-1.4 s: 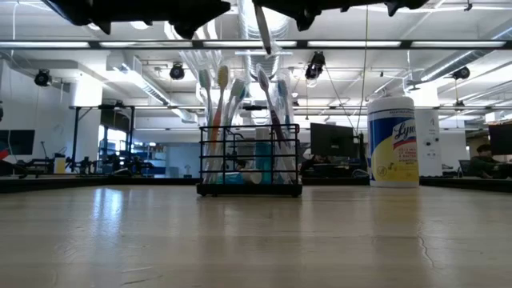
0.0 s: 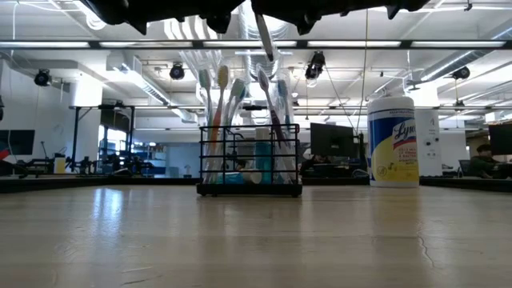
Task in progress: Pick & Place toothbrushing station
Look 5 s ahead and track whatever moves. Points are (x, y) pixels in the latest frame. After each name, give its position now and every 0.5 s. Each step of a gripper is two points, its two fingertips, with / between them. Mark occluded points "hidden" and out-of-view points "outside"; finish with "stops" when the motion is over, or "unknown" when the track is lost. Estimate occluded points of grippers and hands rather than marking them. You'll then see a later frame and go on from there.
gray toothbrush: (258, 6) (210, 0) (125, 0) (120, 26) (117, 48) (119, 51) (143, 49) (180, 56) (202, 57) (193, 44) (212, 68)
robot's left gripper: outside outside outside (113, 10)/(112, 9) (120, 44)/(118, 43) (122, 47)/(121, 45) (145, 34)/(144, 33) (186, 52)/(185, 51) (212, 46)/(211, 44) (195, 28)/(194, 27) (212, 47)/(212, 46)
robot's right gripper: (252, 5)/(252, 6) outside outside (383, 2)/(381, 3) (380, 25)/(378, 26) (377, 29)/(376, 31) (372, 38)/(371, 40) (372, 39)/(371, 40) (371, 43)/(370, 45) stops

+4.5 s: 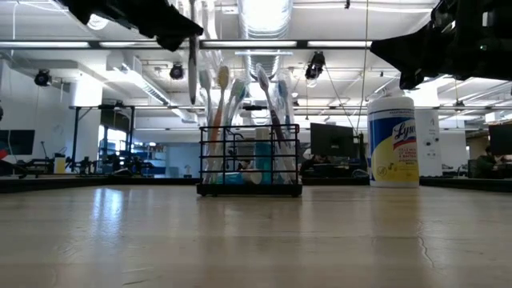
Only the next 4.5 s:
gray toothbrush: (193, 44) (212, 68) (219, 87) (218, 118) (216, 125) stops
robot's left gripper: (195, 28)/(194, 27) (212, 47)/(212, 46) (223, 67)/(223, 66) (226, 99)/(226, 99) (223, 113)/(222, 112) (224, 102)/(220, 96) (204, 67)/(197, 59) (159, 42)/(158, 41) (143, 80)/(143, 80) (132, 80)/(132, 80)

